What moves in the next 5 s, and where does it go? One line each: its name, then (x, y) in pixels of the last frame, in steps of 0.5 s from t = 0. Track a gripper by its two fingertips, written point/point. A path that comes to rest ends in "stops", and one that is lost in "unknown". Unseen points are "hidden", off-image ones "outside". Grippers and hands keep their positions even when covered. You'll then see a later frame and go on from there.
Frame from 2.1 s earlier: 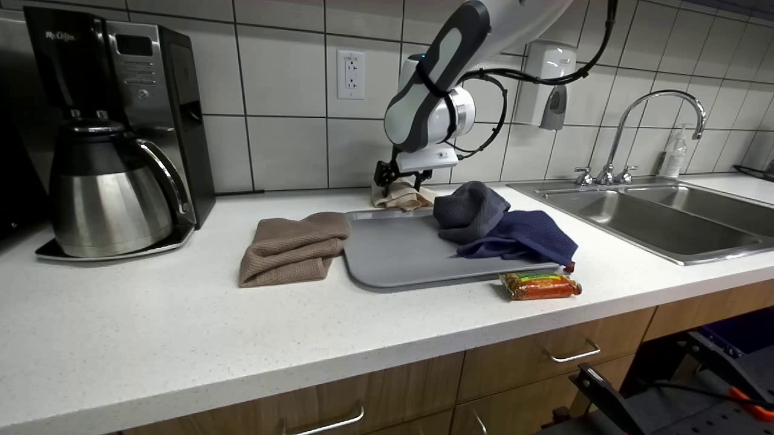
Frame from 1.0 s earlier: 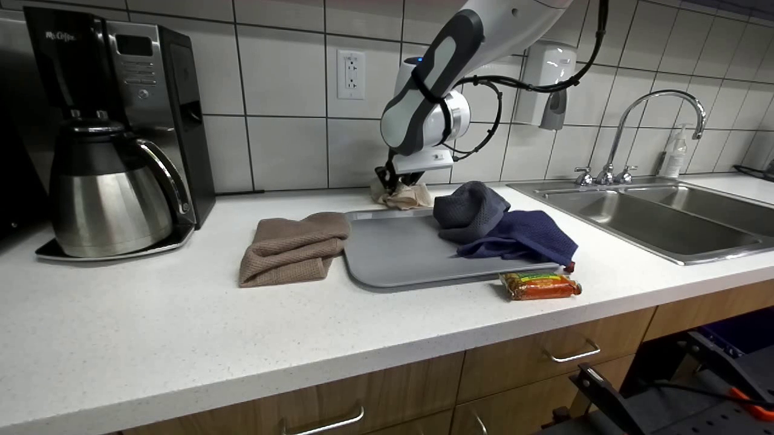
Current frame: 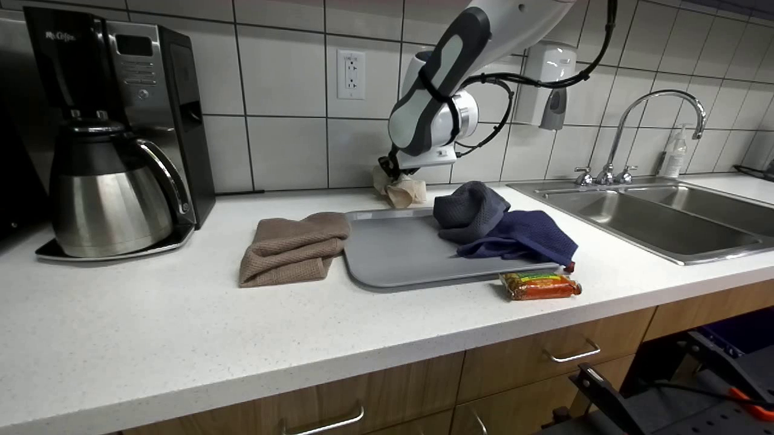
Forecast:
beige cloth: (399, 188) (399, 184) (398, 181) (399, 174) (402, 168) (409, 180) (415, 194) (418, 204) (422, 215) (424, 223) (424, 224)
gripper: (398, 184)/(395, 184) (399, 178)/(396, 179) (399, 173)/(396, 174) (401, 168)/(397, 169) (404, 159)/(400, 160) (408, 169)/(404, 169) (422, 185)/(418, 186) (432, 207)/(428, 208) (436, 210)/(420, 214) (440, 193)/(406, 201) (429, 181)/(395, 187)

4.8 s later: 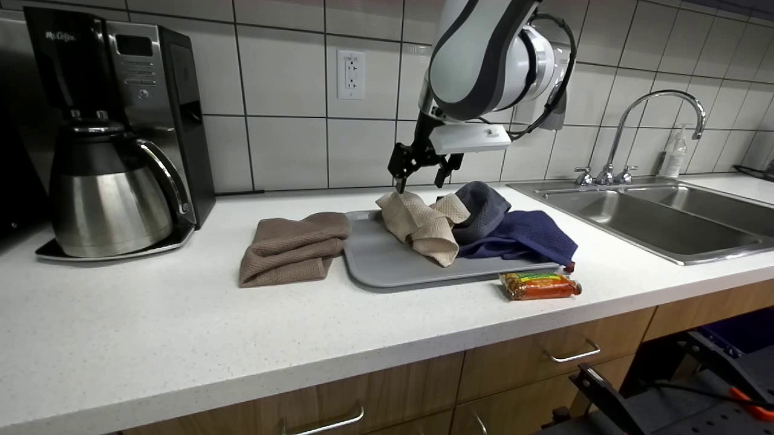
gripper: (435, 184)/(401, 191) (418, 178)/(383, 185) (399, 179)/(364, 186) (384, 177)/(347, 186) (363, 181)/(325, 191) (360, 184)/(322, 193) (360, 183)/(322, 193) (354, 186)/(316, 196) (326, 187)/(292, 202) (315, 199)/(290, 219) (308, 212)/(291, 234)

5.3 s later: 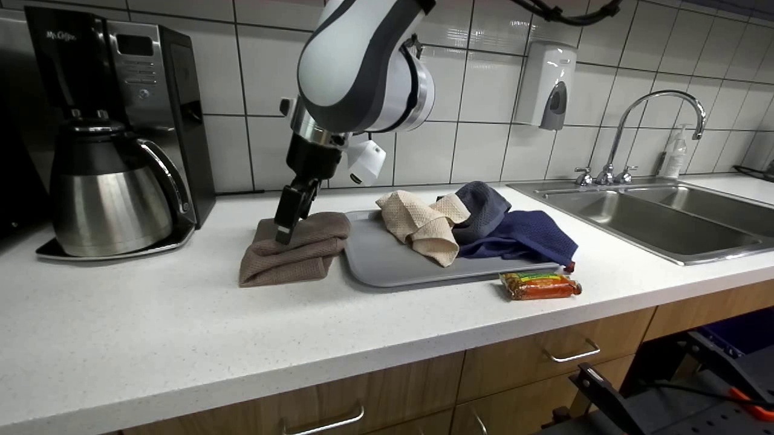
brown cloth: (293, 249) (293, 249) (293, 249) (293, 249) (291, 249) (288, 251) (287, 248) (288, 242) (291, 231) (293, 213) (300, 199)
gripper: (298, 217)/(284, 241) (299, 226)/(288, 251) (302, 232)/(293, 258) (300, 238)/(291, 265) (297, 239)/(288, 266) (292, 246)/(285, 269) (285, 252)/(283, 259) (289, 249)/(288, 252) (291, 230)/(289, 232) (292, 206)/(290, 209) (298, 181)/(296, 183)

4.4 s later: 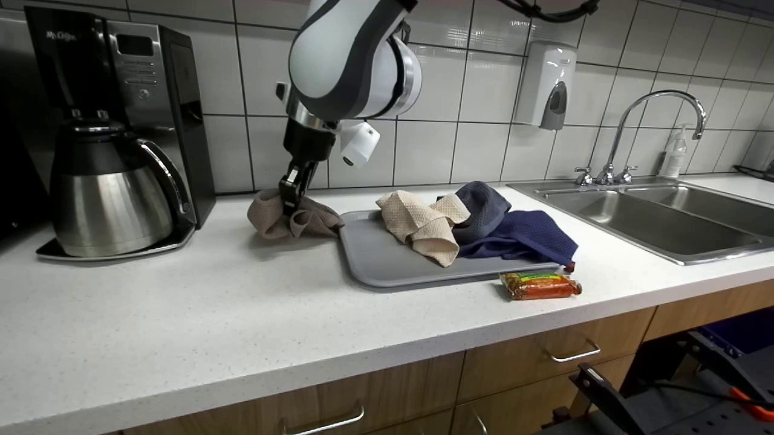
brown cloth: (291, 216) (299, 202) (306, 188) (319, 182) (336, 181) (356, 183) (378, 195) (390, 209) (396, 223) (401, 235) (400, 238)
gripper: (291, 211)/(289, 214) (297, 185)/(295, 187) (301, 173)/(299, 175) (315, 168)/(312, 170) (333, 166)/(330, 168) (353, 168)/(349, 170) (377, 176)/(374, 178) (396, 200)/(392, 201) (406, 217)/(403, 219) (404, 231)/(401, 233) (407, 233)/(396, 239)

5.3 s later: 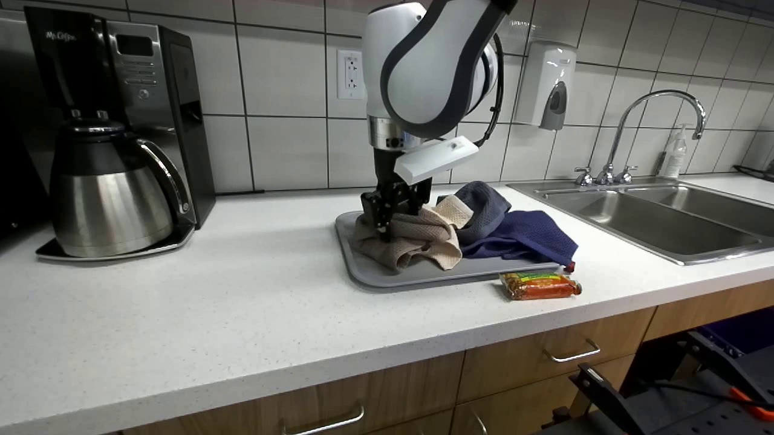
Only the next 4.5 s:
brown cloth: (399, 240) (386, 236) (376, 236) (371, 240) stops
gripper: (411, 225)/(387, 240) (410, 209)/(377, 227) (404, 184)/(369, 201) (404, 180)/(369, 195) (409, 174)/(373, 189) (421, 171)/(381, 184) (441, 174)/(397, 185) (458, 184)/(413, 194) (476, 187)/(433, 195) (490, 189)/(449, 196)

